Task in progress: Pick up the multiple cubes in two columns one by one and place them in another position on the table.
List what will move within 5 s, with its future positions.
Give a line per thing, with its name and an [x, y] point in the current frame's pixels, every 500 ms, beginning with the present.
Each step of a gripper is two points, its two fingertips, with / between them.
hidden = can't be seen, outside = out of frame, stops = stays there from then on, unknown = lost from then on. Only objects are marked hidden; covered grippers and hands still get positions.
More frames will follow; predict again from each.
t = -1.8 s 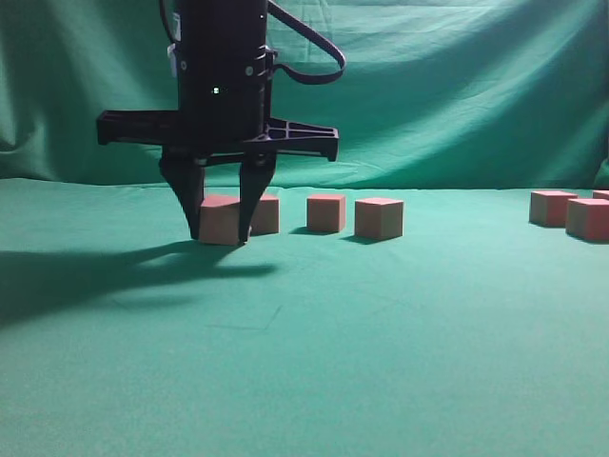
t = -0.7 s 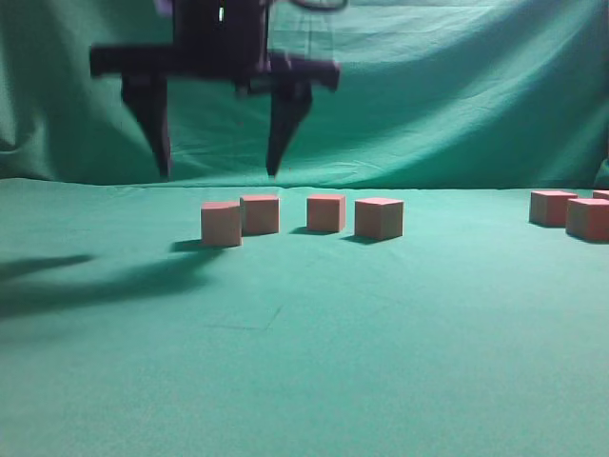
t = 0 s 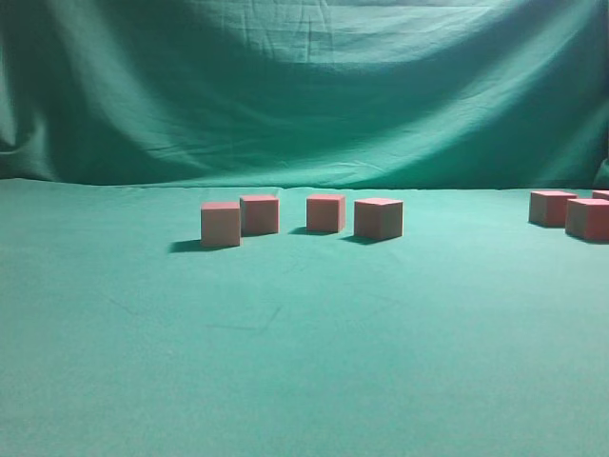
pink cube: hidden hidden hidden hidden hidden hidden hidden hidden [368, 128] [264, 183] [247, 225]
black two-finger gripper: outside outside outside outside [605, 208]/[607, 206] [606, 230]/[607, 228] [607, 249]/[607, 246] [478, 180]/[504, 172] [349, 142]/[394, 131] [242, 197]/[288, 189] [227, 239]/[273, 230]

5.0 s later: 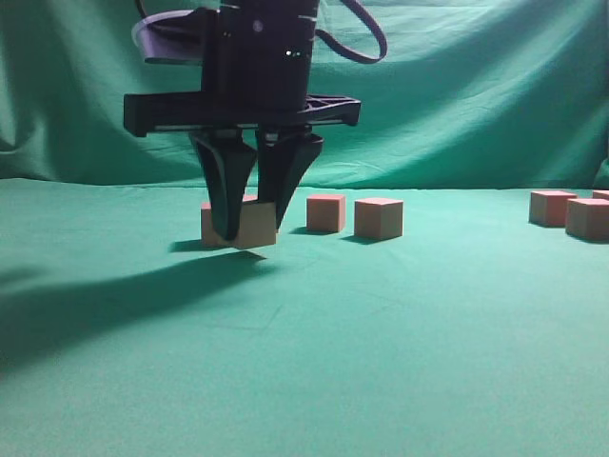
black two-finger gripper: [227, 239]/[273, 230] [223, 195]/[290, 187] [218, 151]/[306, 143] [214, 115]/[320, 109] outside outside outside outside outside outside outside

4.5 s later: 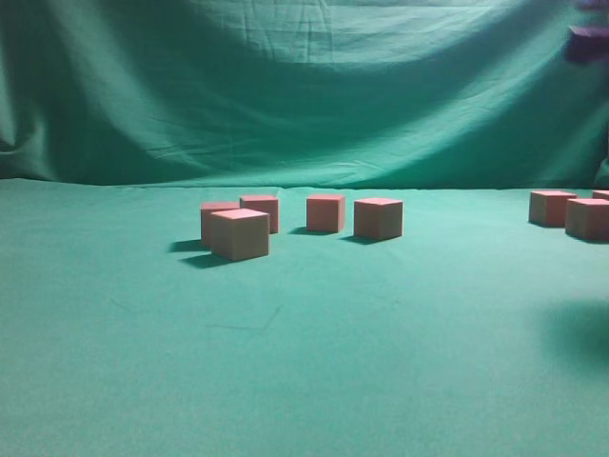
pink cube: hidden hidden hidden [295, 204] [294, 227] [296, 242] stops
black two-finger gripper: outside outside outside [292, 231]/[324, 215] [290, 254]/[324, 237] [294, 268]/[326, 249] [294, 254]/[329, 234] [316, 161]/[364, 144] [338, 68]/[398, 54] outside outside

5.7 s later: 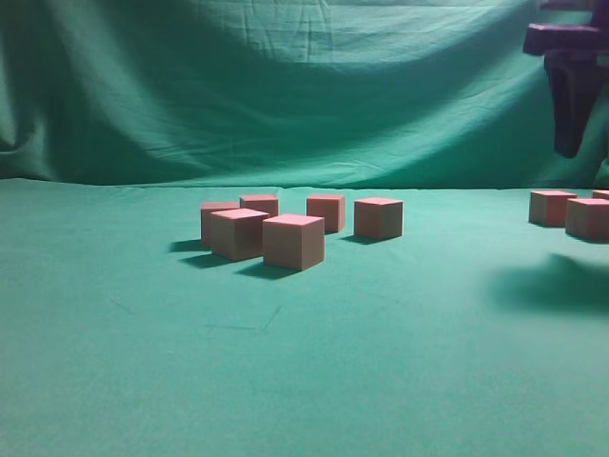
pink cube: [589, 219] [589, 219] [591, 219] [500, 117] [433, 104] [397, 186] [369, 207] [367, 236] [365, 253] stops
black two-finger gripper: [567, 157]/[607, 155] [552, 219]/[607, 217] [566, 234]/[607, 233] [472, 137]/[522, 130] [399, 127]/[456, 115] [356, 208]/[420, 196] [332, 229]/[392, 218] [333, 258]/[391, 247] [318, 276]/[404, 265] [303, 219]/[426, 210] [322, 118]/[426, 116]

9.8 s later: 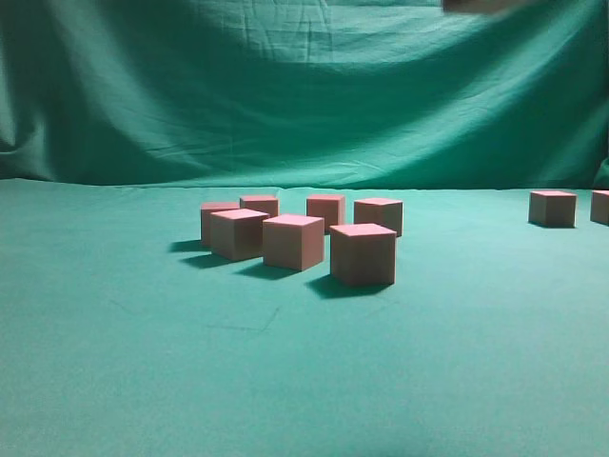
pink cube: [483, 1] [420, 144] [384, 211] [357, 251] [362, 277] stops
black two-finger gripper: outside [382, 179]/[455, 161] [357, 248]/[414, 212] [333, 286]/[388, 245] [341, 312]/[392, 270] [335, 313]/[394, 269] [335, 295]/[423, 245] [344, 268]/[454, 212] outside outside [520, 158]/[596, 155]

